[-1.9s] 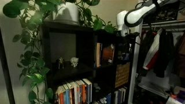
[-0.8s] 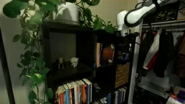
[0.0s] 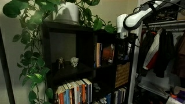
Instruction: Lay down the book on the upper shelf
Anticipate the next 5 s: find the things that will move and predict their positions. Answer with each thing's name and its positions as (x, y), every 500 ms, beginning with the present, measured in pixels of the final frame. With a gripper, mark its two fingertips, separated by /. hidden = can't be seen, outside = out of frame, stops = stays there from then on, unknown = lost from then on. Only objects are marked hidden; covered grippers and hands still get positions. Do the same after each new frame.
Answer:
black robot gripper: (117, 57)/(124, 58) (115, 56)/(122, 58) (113, 54)/(119, 57) (110, 54)/(116, 58) (110, 53)/(115, 57) (109, 53)/(115, 57) (108, 53)/(114, 56) (107, 52)/(113, 55) (106, 52)/(112, 54) stops

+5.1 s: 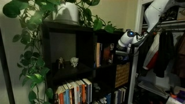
book with red-orange cover: (108, 53) (108, 53) (108, 53) (109, 52) (109, 51) (110, 51) (108, 52) (107, 52) (103, 53) (103, 54) (104, 55)
black robot gripper: (106, 52)/(112, 53) (107, 52)/(111, 53) (108, 52)/(110, 52) (108, 51)/(110, 51) (109, 50)/(111, 50) (109, 49)/(111, 49) (108, 50)/(110, 50) (106, 51)/(108, 51) (102, 51)/(104, 51) (102, 54)/(104, 53) (102, 55)/(105, 54)

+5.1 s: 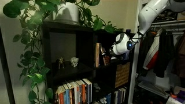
book with red-orange cover: (104, 56) (105, 58) (106, 60) (106, 62) stops
black robot gripper: (102, 55)/(105, 54) (102, 54)/(106, 53) (102, 53)/(108, 52) (103, 53)/(109, 52) (106, 56)/(112, 56) (108, 60)/(114, 61) (107, 59)/(113, 61) (107, 55)/(113, 57) (107, 57)/(113, 59) (108, 59)/(114, 61) (108, 61)/(114, 63)

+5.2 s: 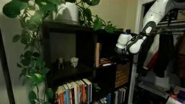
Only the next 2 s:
black robot gripper: (108, 62)/(114, 63) (107, 61)/(113, 63) (106, 61)/(112, 63) (106, 59)/(111, 61) (106, 58)/(111, 61)

